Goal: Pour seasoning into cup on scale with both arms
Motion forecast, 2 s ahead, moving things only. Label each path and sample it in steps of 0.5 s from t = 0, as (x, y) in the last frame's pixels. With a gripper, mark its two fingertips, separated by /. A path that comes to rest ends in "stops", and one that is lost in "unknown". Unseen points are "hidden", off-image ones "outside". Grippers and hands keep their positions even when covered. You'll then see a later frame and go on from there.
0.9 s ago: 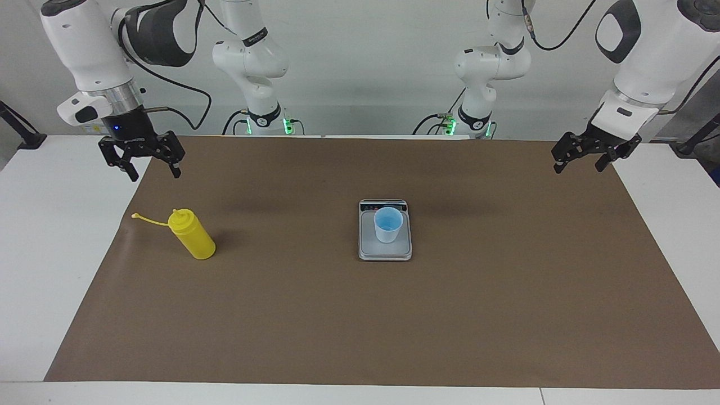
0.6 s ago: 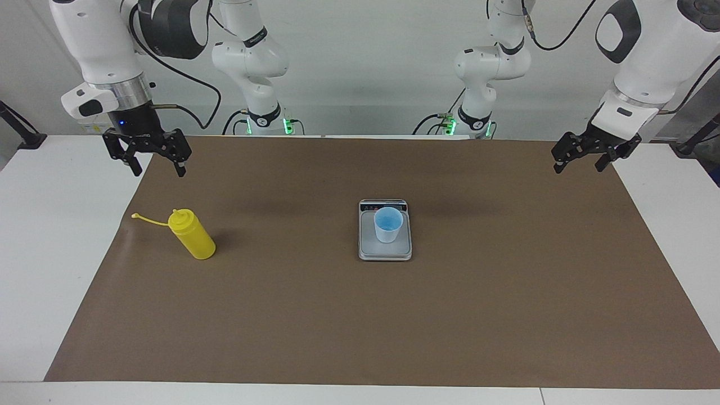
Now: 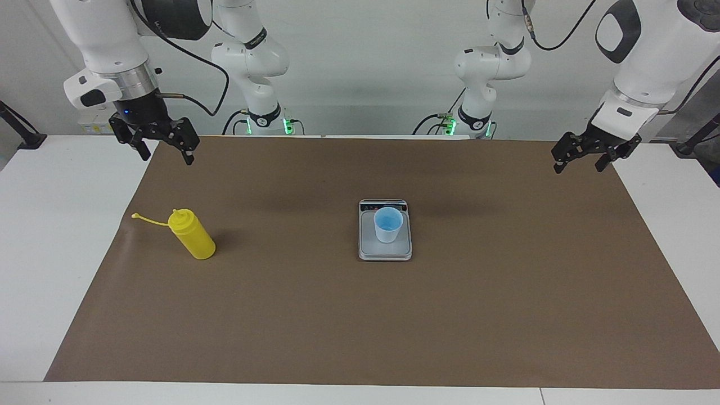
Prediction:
robot's right gripper: (148, 157)/(189, 161) (156, 153)/(196, 157) (159, 154)/(199, 159) (168, 153)/(205, 160) (170, 153)/(208, 160)

